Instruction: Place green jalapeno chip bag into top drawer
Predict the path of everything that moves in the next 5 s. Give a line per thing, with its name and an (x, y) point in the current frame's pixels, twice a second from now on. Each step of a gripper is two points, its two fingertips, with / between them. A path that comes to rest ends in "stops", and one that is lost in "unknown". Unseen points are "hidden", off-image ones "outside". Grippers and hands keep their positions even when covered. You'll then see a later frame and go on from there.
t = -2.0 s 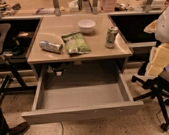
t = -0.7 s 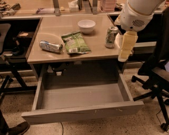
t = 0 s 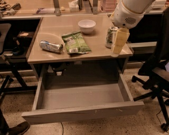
robot gripper with yellow fingers: (114, 56)/(110, 18) (99, 47)/(96, 14) (91, 44)/(88, 14) (87, 45)/(84, 16) (82, 48)/(80, 20) (78, 50)/(76, 23) (75, 51)/(74, 26) (76, 53)/(73, 30) (77, 55)/(74, 34) (75, 54)/(74, 38) (75, 52)/(74, 44)

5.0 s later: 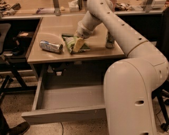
green jalapeno chip bag: (75, 44) (77, 43) (79, 43) (81, 44) (83, 47) (86, 51) (88, 54) (91, 63) (89, 64) (85, 75) (82, 83)
robot gripper with yellow fingers: (75, 52)/(74, 44) (77, 50)/(76, 44) (79, 49)/(78, 44) (81, 49)/(80, 45) (83, 52)/(82, 49) (86, 55)/(85, 52) (88, 58)/(87, 55) (90, 66)/(89, 63) (89, 68)/(88, 65) (85, 78)/(84, 75) (82, 86)/(81, 83)

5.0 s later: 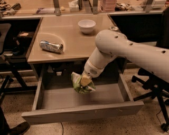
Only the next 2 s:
green jalapeno chip bag: (82, 83) (82, 88) (83, 91) (85, 91) (85, 91)
robot gripper with yellow fingers: (82, 86)/(81, 83) (82, 91)/(81, 88) (83, 93)/(82, 91) (85, 94)/(84, 91) (85, 94)/(84, 91)

